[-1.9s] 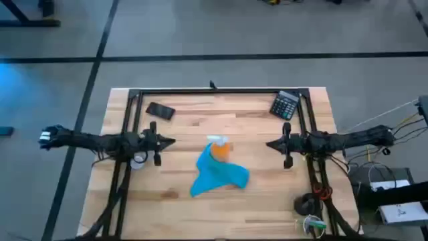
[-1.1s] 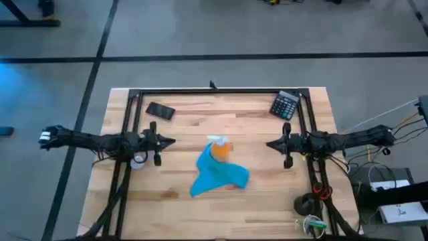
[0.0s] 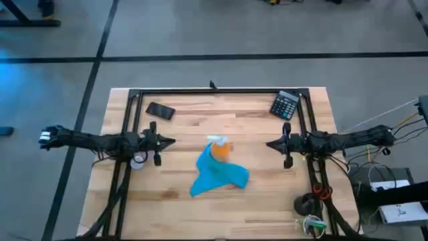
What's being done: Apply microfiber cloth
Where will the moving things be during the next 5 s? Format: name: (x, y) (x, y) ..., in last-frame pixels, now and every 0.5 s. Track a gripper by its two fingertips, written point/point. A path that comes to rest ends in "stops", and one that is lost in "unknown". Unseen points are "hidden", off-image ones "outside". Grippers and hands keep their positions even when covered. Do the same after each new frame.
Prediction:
smartphone with pink case: (160, 111) (160, 111) (160, 111) (160, 111) (160, 111) (160, 111) (160, 111) (169, 114) (180, 117) (189, 120) (189, 120)
left gripper: (176, 140)/(176, 141) (176, 139)/(176, 140) (175, 133)/(175, 135) (171, 121)/(173, 126) (159, 112)/(167, 118) (156, 110)/(163, 117) (152, 108)/(160, 115) (161, 111)/(168, 119) (173, 116)/(180, 123) (184, 122)/(189, 128) (187, 135)/(189, 138)
right gripper: (265, 143)/(265, 145) (265, 143)/(265, 145) (265, 143)/(265, 145) (268, 138)/(268, 140) (272, 127)/(272, 129) (266, 130)/(266, 132) (260, 133)/(260, 135) (252, 133)/(252, 135) (244, 134)/(244, 136) (236, 134)/(236, 136) (227, 135)/(227, 137)

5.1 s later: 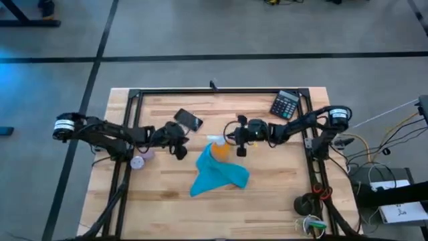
smartphone with pink case: (189, 120) (189, 120) (189, 120) (189, 120) (194, 118) (200, 120) (208, 123) (216, 127) (219, 129) stops
orange spray bottle: (220, 149) (219, 151) (218, 163) (219, 170) stops
blue microfiber cloth: (217, 171) (217, 172) (217, 181) (217, 186) stops
left gripper: (187, 138)/(189, 140) (182, 138)/(183, 140) (179, 133)/(180, 135) (177, 127)/(178, 129) (183, 120)/(184, 122) (190, 119)/(191, 121) (198, 122)/(199, 124) (206, 125)/(207, 127) (210, 126)/(211, 128) stops
right gripper: (225, 135)/(225, 137) (222, 139)/(222, 141) (220, 150)/(220, 152) (220, 154)/(221, 156) (228, 136)/(228, 138) (232, 129)/(231, 132) (232, 129)/(231, 132) (232, 129)/(231, 133) (229, 128)/(228, 135) (224, 126)/(222, 139) (220, 125)/(218, 141)

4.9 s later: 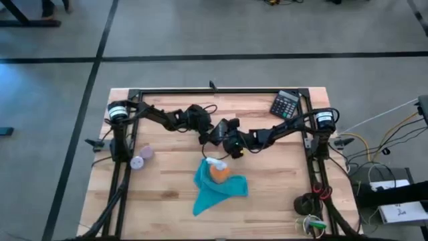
smartphone with pink case: (219, 132) (219, 132) (219, 132) (227, 130) (236, 129) (244, 128) (245, 132) (242, 140) (231, 138) (221, 137) (215, 135)
left gripper: (212, 126)/(213, 128) (211, 127)/(212, 129) (211, 127)/(211, 129) (207, 128)/(208, 130) (203, 129)/(204, 131) (202, 135)/(202, 137) (208, 149)/(208, 151) (204, 151)/(204, 153) (208, 141)/(207, 146) (211, 132)/(211, 139) (213, 128)/(213, 135)
right gripper: (221, 125)/(218, 142) (218, 126)/(217, 140) (216, 128)/(217, 137) (224, 126)/(224, 135) (232, 125)/(232, 132) (240, 125)/(240, 131) (244, 130)/(243, 135) (242, 138)/(241, 142) (231, 136)/(230, 141) (220, 133)/(220, 139) (214, 132)/(213, 138)

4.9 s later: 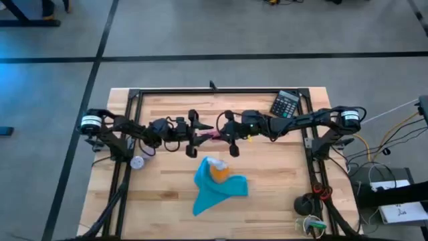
smartphone with pink case: (216, 135) (213, 133) (213, 132) (209, 132) (206, 132) (202, 132) (186, 132) (183, 134) stops
left gripper: (213, 128)/(213, 136) (214, 127)/(214, 133) (215, 125)/(215, 132) (212, 124)/(212, 131) (210, 124)/(210, 129) (208, 124)/(208, 128) (192, 124)/(193, 128) (190, 125)/(190, 129) stops
right gripper: (215, 133)/(214, 139) (213, 131)/(211, 136) (213, 130)/(211, 135) (214, 128)/(212, 135) (214, 127)/(214, 135) (215, 125)/(215, 135) (227, 144)/(231, 153) (227, 157)/(230, 164) (225, 170)/(228, 174) (223, 171)/(224, 174) (221, 157)/(221, 159)

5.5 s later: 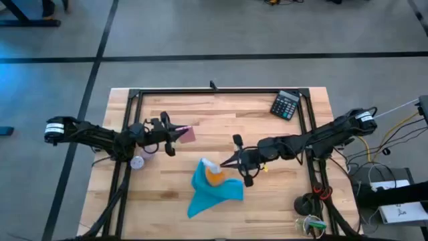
orange spray bottle: (214, 173) (214, 174) (214, 173) (212, 173) (210, 174) (212, 170) (213, 165) (211, 170) (208, 176) stops
blue microfiber cloth: (212, 189) (212, 189) (212, 189) (212, 189) (212, 189) (212, 189) (211, 189) (209, 192) (206, 195) stops
right gripper: (219, 165)/(220, 166) (219, 169)/(220, 170) (218, 170)/(218, 171) (214, 170)/(215, 171) (211, 172)/(211, 173) (218, 164)/(219, 166) (224, 155)/(225, 157) (224, 160)/(225, 162) (222, 169)/(223, 171) (219, 162)/(220, 170) (214, 156)/(216, 171)

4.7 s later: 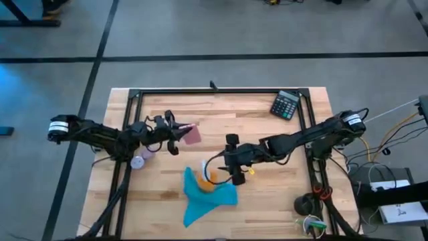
left gripper: (191, 124)/(192, 128) (192, 123)/(193, 127) (193, 122)/(194, 126) (197, 120)/(198, 125) (200, 122)/(201, 127) (199, 122)/(200, 127) (197, 120)/(198, 124) stops
right gripper: (217, 155)/(218, 168) (212, 156)/(215, 173) (207, 158)/(211, 179) (204, 160)/(208, 182) (203, 161)/(207, 183) (203, 161)/(207, 183) (202, 161)/(206, 184) (201, 162)/(206, 185) (201, 163)/(205, 185) (203, 165)/(207, 184) (205, 167)/(209, 181)

